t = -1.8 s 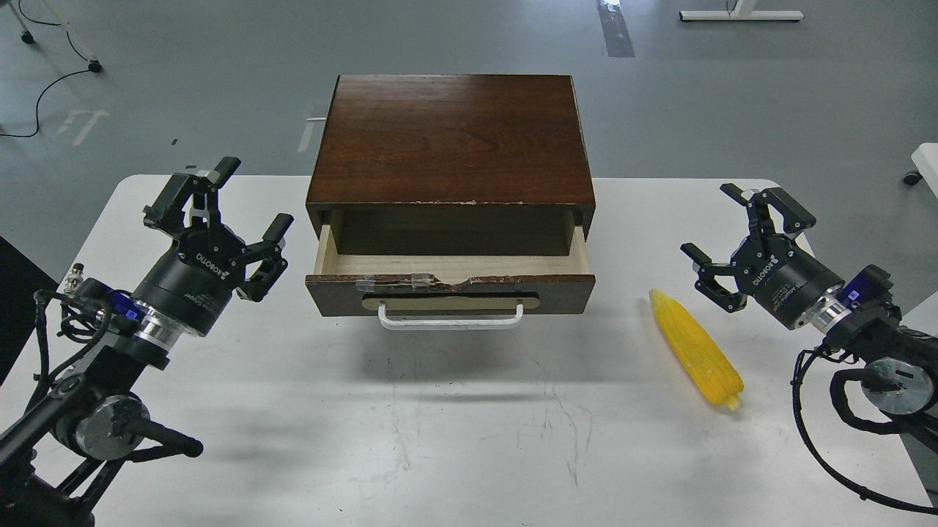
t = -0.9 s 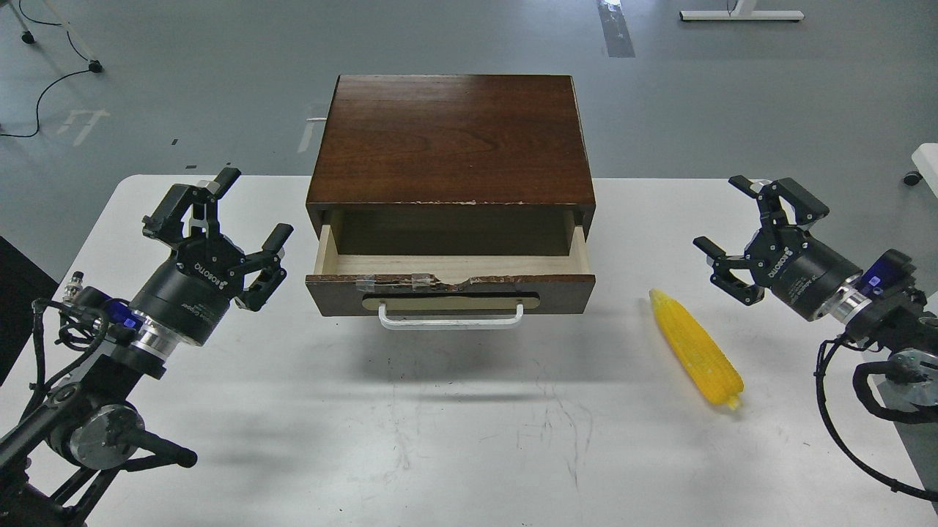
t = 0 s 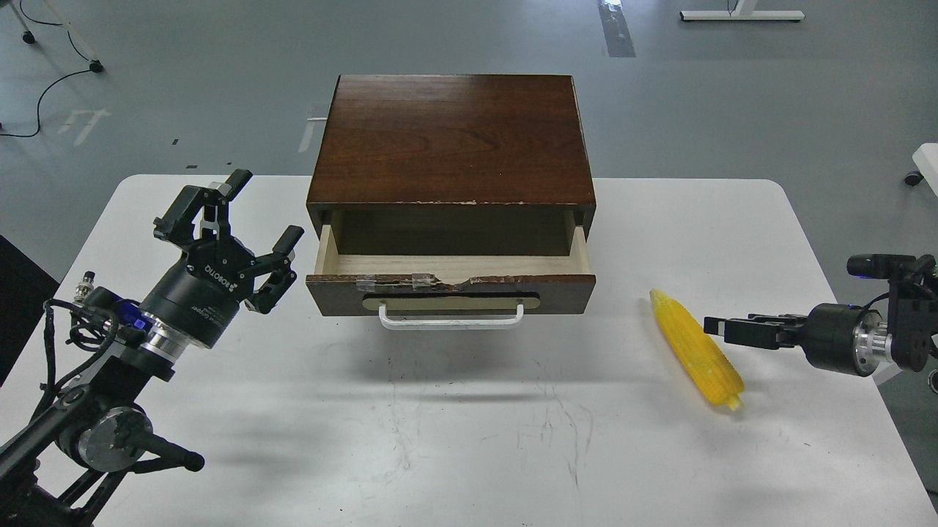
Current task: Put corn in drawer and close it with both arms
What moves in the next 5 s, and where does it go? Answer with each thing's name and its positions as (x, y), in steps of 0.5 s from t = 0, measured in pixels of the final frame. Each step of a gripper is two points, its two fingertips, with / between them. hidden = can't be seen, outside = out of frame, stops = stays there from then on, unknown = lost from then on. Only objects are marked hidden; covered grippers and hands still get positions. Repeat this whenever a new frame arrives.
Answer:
yellow corn cob: (696, 348) (695, 299) (693, 249) (679, 139) (519, 176) (453, 208) (465, 240) (476, 244) (476, 249) stops
robot's left gripper: (241, 168)/(293, 219) (241, 168)/(294, 219) (241, 168)/(293, 219) (245, 160)/(297, 211) (226, 144)/(281, 196) (227, 145)/(281, 197) (226, 144)/(281, 196) (218, 140)/(273, 193) (132, 67)/(209, 125) (346, 58)/(359, 82) (565, 305)/(543, 262)
robot's right gripper: (708, 322)/(749, 322) (685, 348)/(709, 344) (695, 354)/(695, 354) (676, 133)/(677, 133) (492, 142)/(493, 140) (479, 217)/(480, 212) (481, 249)/(490, 194) (463, 187)/(490, 127) (671, 51)/(689, 88) (779, 148)/(758, 204) (788, 175)/(769, 229)

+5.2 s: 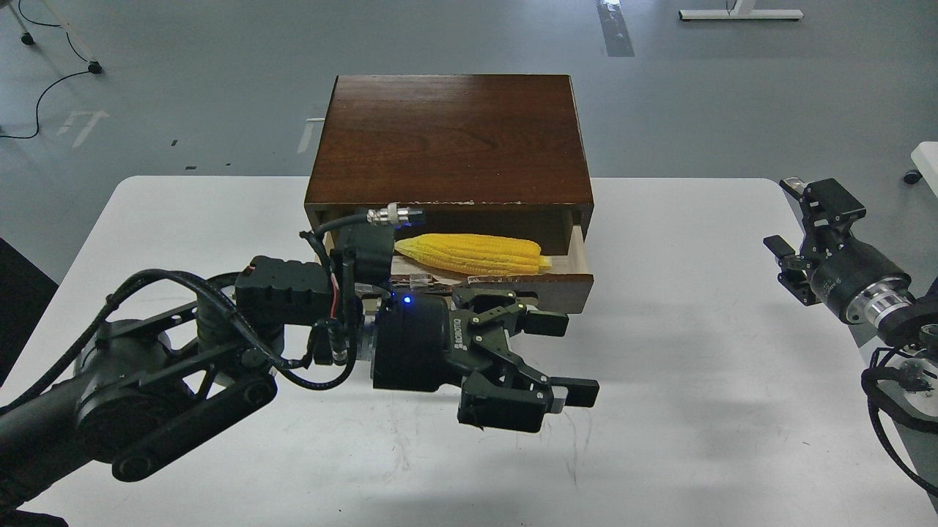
yellow corn cob: (475, 253) (475, 253) (475, 253) (475, 253) (475, 253) (473, 247) (473, 231) (473, 223) hidden hidden hidden
wooden drawer with white handle: (450, 266) (450, 266) (450, 266) (450, 266) (450, 266) (448, 259) (448, 247) (449, 240) (449, 232) (450, 223) (450, 220)
robot's left gripper: (601, 408)/(580, 356) (550, 442)/(550, 442) (502, 368)/(502, 368) (478, 333)/(478, 333) (470, 335)/(470, 335) (461, 325)/(461, 325) (450, 306)/(450, 306) (453, 292)/(453, 292) (454, 276)/(454, 276) (455, 252)/(455, 252) (450, 249)/(450, 249)
robot's right gripper: (793, 183)/(775, 237) (791, 201)/(774, 254) (781, 205)/(764, 257) (772, 215)/(756, 267) (769, 216)/(753, 268) (770, 215)/(754, 267) (770, 223)/(754, 275) (771, 225)/(754, 277) (771, 230)/(755, 281) stops

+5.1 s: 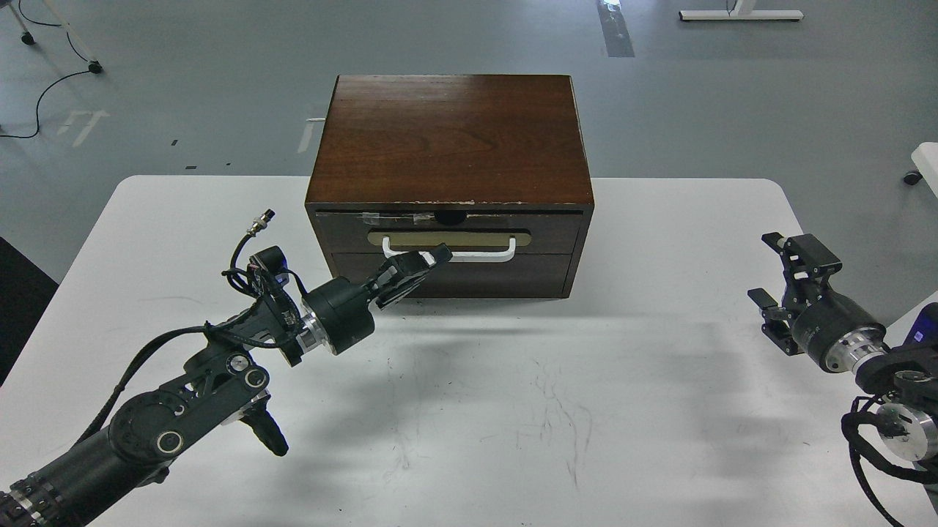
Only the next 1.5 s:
robot's left gripper: (449, 248)/(449, 248) (465, 256)/(465, 257) (385, 108)/(419, 161) (212, 128)/(259, 178)
robot's right gripper: (773, 236)/(757, 287) (774, 236)/(758, 287) (763, 221)/(743, 274) (742, 195)/(715, 247)

